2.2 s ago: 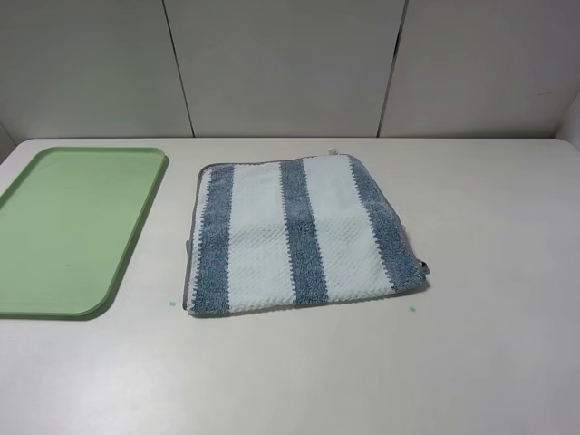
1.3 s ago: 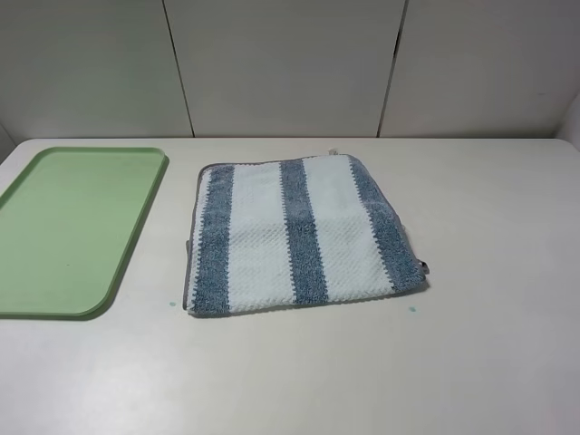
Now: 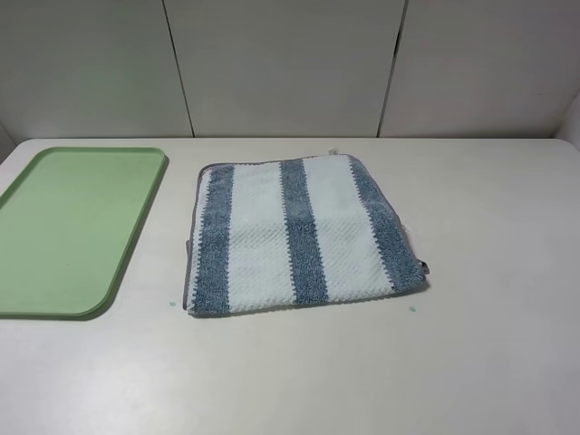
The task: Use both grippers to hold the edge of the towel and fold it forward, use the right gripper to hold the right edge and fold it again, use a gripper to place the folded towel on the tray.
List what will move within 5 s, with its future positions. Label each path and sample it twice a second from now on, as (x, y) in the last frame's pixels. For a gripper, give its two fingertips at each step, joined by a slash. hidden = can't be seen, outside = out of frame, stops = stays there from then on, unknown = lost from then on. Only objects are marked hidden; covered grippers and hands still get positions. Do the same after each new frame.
left gripper: outside outside outside outside outside (73, 330)/(32, 195) (120, 321)/(110, 200) (165, 323)/(177, 234) (190, 331)/(209, 256) (205, 325)/(223, 252) (211, 317)/(229, 251)
right gripper: outside outside outside (525, 256)/(522, 241) (506, 245)/(512, 205) (494, 236)/(514, 158) (488, 239)/(507, 162) (485, 245)/(502, 172) (481, 247)/(497, 178) stops

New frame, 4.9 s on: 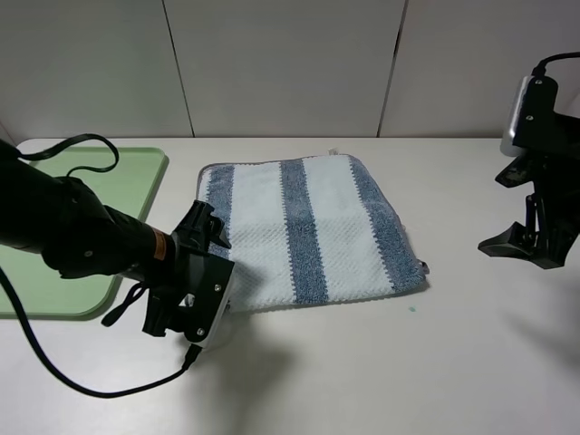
left gripper: (212, 319)/(230, 247) (208, 307)/(221, 268) (204, 297)/(207, 287) stops
right gripper: (478, 247)/(495, 179) (478, 247)/(495, 179) (478, 248)/(492, 180) (470, 255)/(479, 185) (447, 273)/(458, 206) (439, 290)/(445, 225) (429, 297)/(432, 233) (419, 303)/(419, 241) (417, 300)/(417, 237) (412, 302)/(413, 239) (411, 310)/(408, 249)

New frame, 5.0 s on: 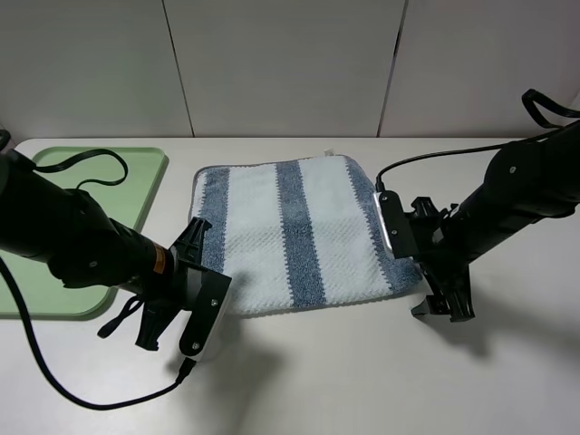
blue and white striped towel: (296, 237) (296, 237) (296, 237) (294, 237) (290, 239) (291, 242) (298, 247) (311, 256) (321, 264) stops
left gripper: (201, 298)/(204, 290) (201, 298)/(204, 290) (201, 298)/(204, 290) (200, 298)/(203, 290) (193, 298)/(196, 289) (190, 292)/(192, 284) (193, 291)/(195, 283) (197, 295)/(199, 286) (202, 296)/(202, 287) (204, 283)/(205, 273) (205, 273)/(205, 264)
right gripper: (411, 312)/(409, 248) (405, 295)/(402, 257) (399, 281)/(399, 263) (397, 275)/(399, 266) (397, 272)/(399, 263) (405, 266)/(409, 256) (429, 270)/(432, 261) (456, 278)/(460, 269) (480, 286)/(484, 276) (485, 290)/(489, 280) (483, 270)/(487, 261)

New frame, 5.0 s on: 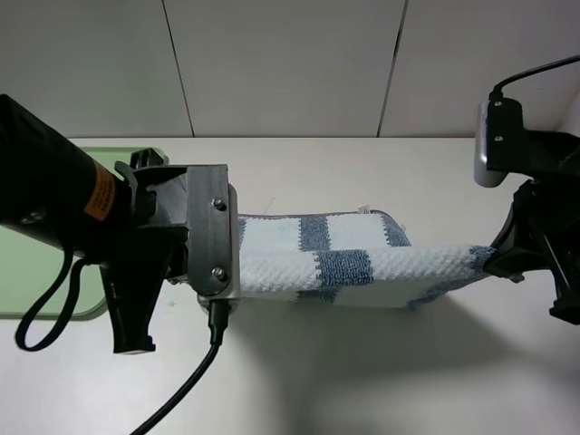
blue and white striped towel: (324, 261) (315, 261) (306, 260) (303, 260) (303, 261) (301, 256) stops
left gripper: (205, 272)/(205, 263) (203, 259)/(202, 250) (201, 246)/(199, 238) (201, 244)/(199, 235) (206, 245)/(204, 237) (209, 230)/(207, 223) (214, 223)/(212, 216) (216, 227)/(209, 214) (219, 236)/(204, 212) (222, 238)/(202, 210) (226, 234)/(204, 209)
right gripper: (483, 268)/(487, 259) (462, 256)/(465, 247) (440, 243)/(443, 236) (425, 226)/(427, 218) (415, 223)/(418, 216) (410, 218)/(412, 211) (406, 208)/(409, 202) (405, 214)/(409, 202) (404, 226)/(412, 203) (404, 230)/(413, 202) (405, 225)/(413, 198)

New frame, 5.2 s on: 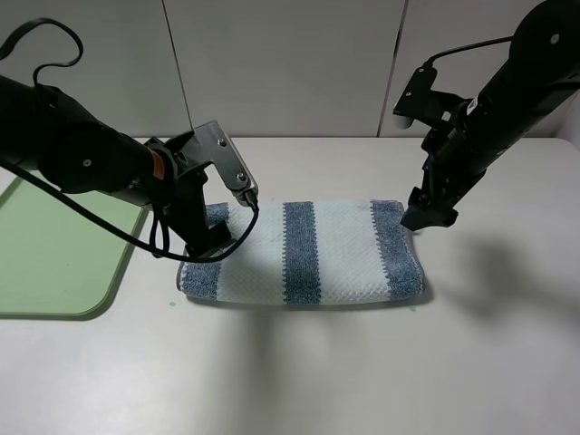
left gripper: (227, 233)/(205, 208) (236, 223)/(209, 201) (211, 213)/(186, 187) (187, 202)/(163, 173) (163, 191)/(140, 160) outside outside outside outside outside outside
right gripper: (405, 224)/(413, 197) (405, 224)/(413, 197) (404, 224)/(412, 196) (403, 224)/(410, 195) (402, 225)/(409, 195) (400, 223)/(406, 193) (400, 222)/(405, 192) (397, 220)/(404, 191) (391, 221)/(410, 198) (382, 223)/(420, 209) (374, 225)/(431, 220)

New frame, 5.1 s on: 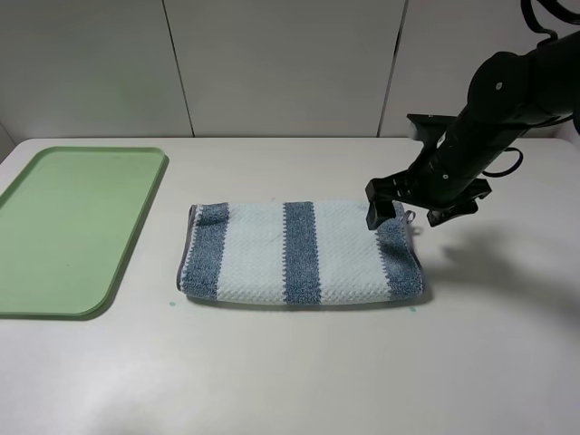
blue and white striped towel: (301, 253) (301, 253) (301, 253) (304, 253) (310, 253) (316, 254) (335, 258) (380, 259) (398, 258) (400, 256) (402, 254)
right gripper: (372, 226)/(432, 222) (370, 246)/(428, 243) (368, 251)/(425, 249) (374, 250)/(419, 248) (386, 250)/(406, 247) (394, 254)/(402, 251) (416, 246)/(423, 244) (459, 238)/(466, 235) (466, 229)/(473, 225) (451, 219)/(458, 215) (436, 209)/(443, 205)

